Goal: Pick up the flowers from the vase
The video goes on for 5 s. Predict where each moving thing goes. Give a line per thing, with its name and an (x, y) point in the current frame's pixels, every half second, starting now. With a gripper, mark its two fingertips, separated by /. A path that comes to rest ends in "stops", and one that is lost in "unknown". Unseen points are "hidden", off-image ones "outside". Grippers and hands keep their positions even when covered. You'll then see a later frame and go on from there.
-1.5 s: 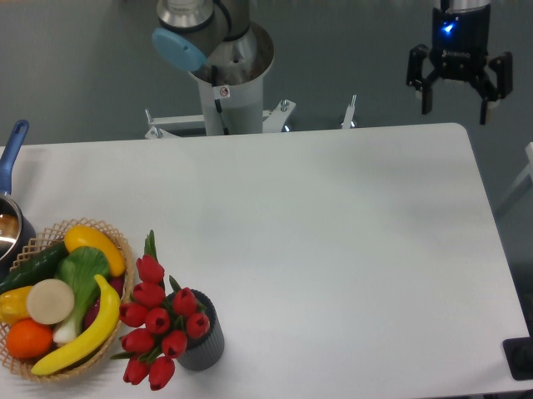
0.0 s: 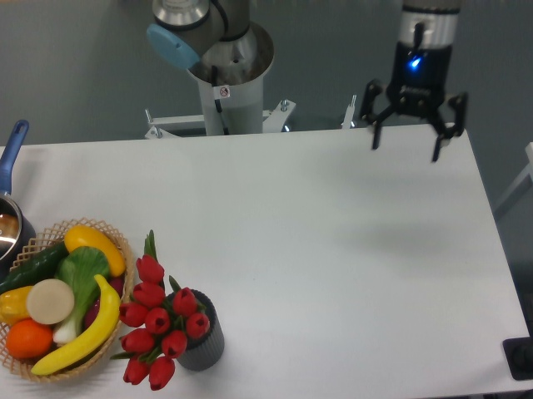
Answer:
gripper: (434, 156)/(379, 146) (361, 206)/(311, 185) (330, 220)/(282, 193) (308, 235)/(262, 205) (284, 250)/(242, 217) (258, 276)/(220, 239) (241, 298)/(203, 258) (230, 308)/(192, 267) (216, 323)/(180, 280) (204, 332)/(170, 288) (193, 335)/(164, 295)

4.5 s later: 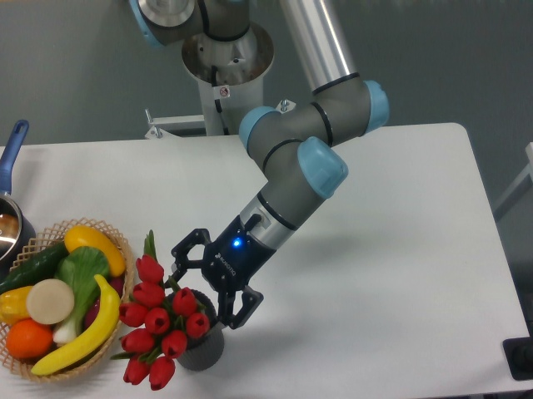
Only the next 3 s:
red tulip bouquet: (159, 320) (154, 320) (149, 320) (146, 320) (139, 310) (130, 297) (126, 292)
gripper: (204, 332)/(170, 288) (193, 335)/(164, 295) (184, 330)/(166, 306) (180, 326)/(166, 307) (171, 317)/(156, 296) (165, 303)/(146, 282) (164, 297)/(141, 274)

